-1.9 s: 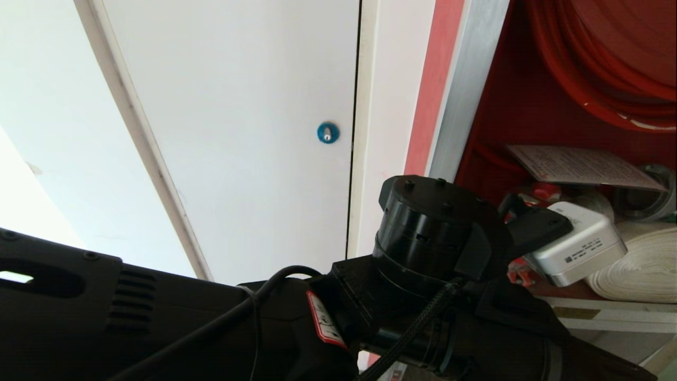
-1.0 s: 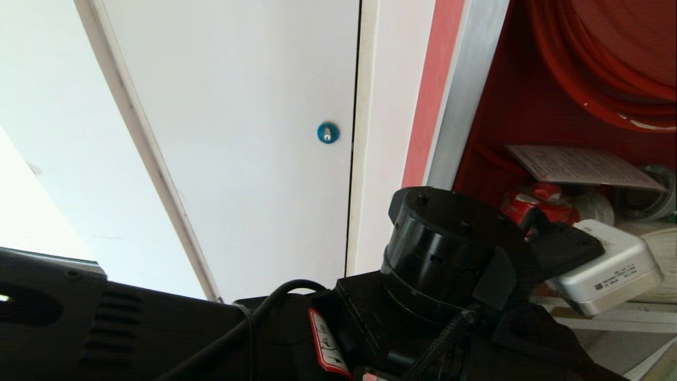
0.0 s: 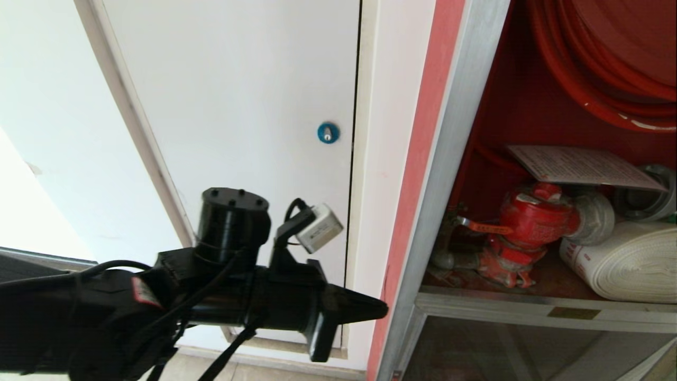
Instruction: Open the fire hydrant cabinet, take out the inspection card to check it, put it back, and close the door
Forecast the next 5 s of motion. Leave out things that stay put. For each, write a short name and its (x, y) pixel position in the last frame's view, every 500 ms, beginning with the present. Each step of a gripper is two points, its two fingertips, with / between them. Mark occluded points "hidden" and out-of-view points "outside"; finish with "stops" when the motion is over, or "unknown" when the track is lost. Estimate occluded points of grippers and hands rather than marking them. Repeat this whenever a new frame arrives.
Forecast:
metal-framed glass cabinet door: hidden hidden hidden hidden hidden hidden hidden hidden hidden (657, 299) (624, 185)
robot's left gripper: (380, 315)/(381, 317) (248, 292)/(249, 294) (105, 291)/(106, 293) outside outside outside outside stops

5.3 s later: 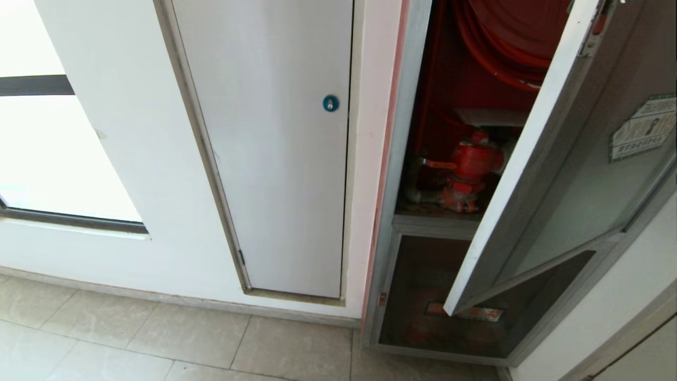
metal-framed glass cabinet door: (598, 132) (589, 124) (584, 119) stops
robot's right gripper: outside outside outside outside outside outside outside (624, 179)/(624, 179) (521, 156)/(523, 157) (474, 134)/(475, 134) (441, 113)/(443, 113)

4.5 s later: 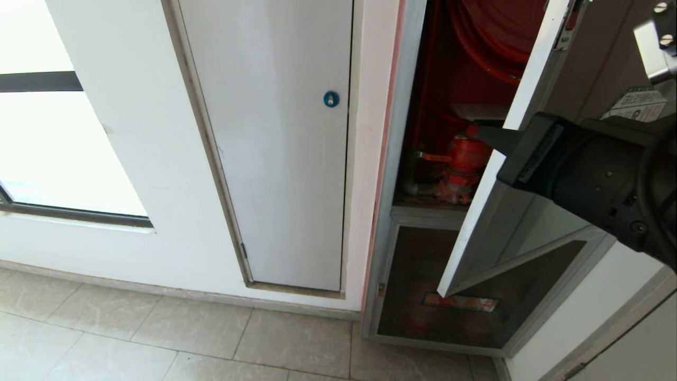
metal-framed glass cabinet door: (584, 119) (584, 119) (584, 119) (584, 119) (584, 119) (584, 119) (584, 119) (584, 119) (586, 120) (590, 123) (599, 130)
robot's right gripper: (470, 132)/(472, 133) (440, 111)/(441, 112) (431, 105)/(432, 106) (430, 110)/(432, 110) (440, 111)/(442, 111) (450, 110)/(451, 110) (465, 105)/(466, 105) (480, 108)/(481, 108) (489, 106)/(491, 106) (487, 106)/(489, 106) (509, 100)/(510, 100)

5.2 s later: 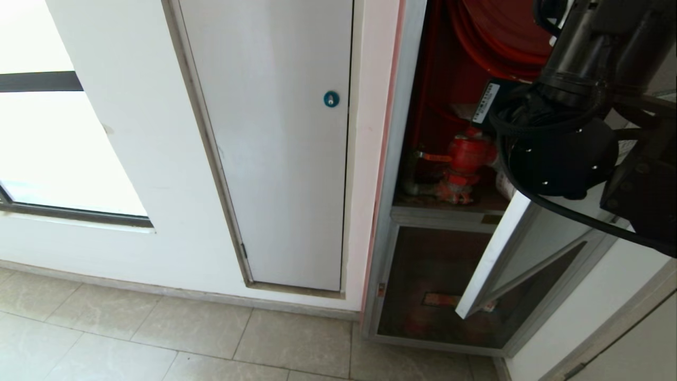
metal-framed glass cabinet door: (603, 133) (615, 145) (623, 153) (629, 160) (626, 156) (623, 153) (621, 152) (630, 162) (637, 178) (644, 197) (650, 215)
robot's right gripper: (517, 98)/(519, 98) (543, 100)/(545, 101) (553, 110)/(555, 110) (566, 110)/(569, 110) (566, 94)/(569, 94) (548, 86)/(550, 86) (553, 76)/(556, 76) (573, 75)/(575, 75) (603, 79)/(606, 79) (647, 76)/(649, 76) (665, 79)/(667, 79)

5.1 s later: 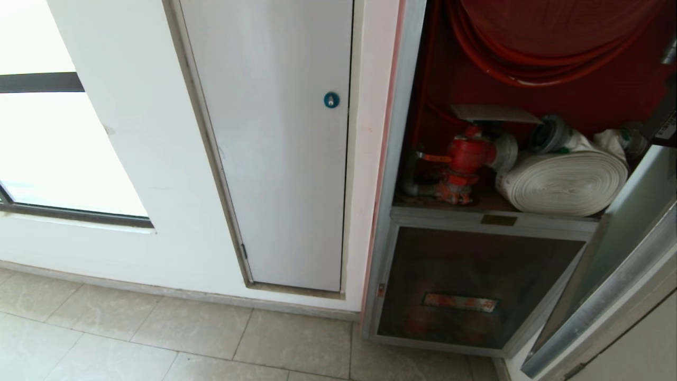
metal-framed glass cabinet door: (651, 217) (652, 224) (654, 231) (656, 237) (658, 241) (659, 245) (660, 247) (661, 249) (662, 251) stops
robot's right gripper: (667, 78)/(669, 79) outside outside outside outside outside outside outside stops

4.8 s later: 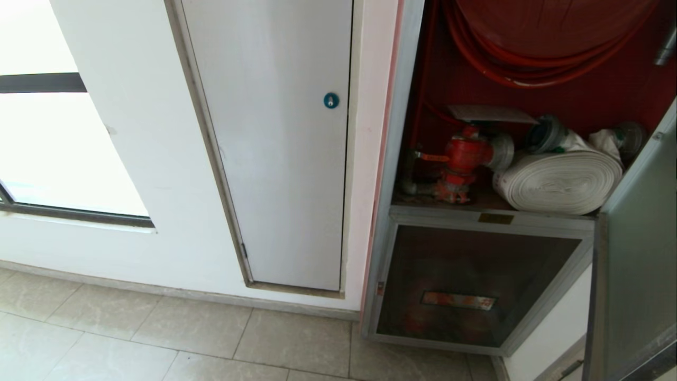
metal-framed glass cabinet door: (663, 254) (664, 256) (665, 257) (668, 259) (669, 260) (671, 261) stops

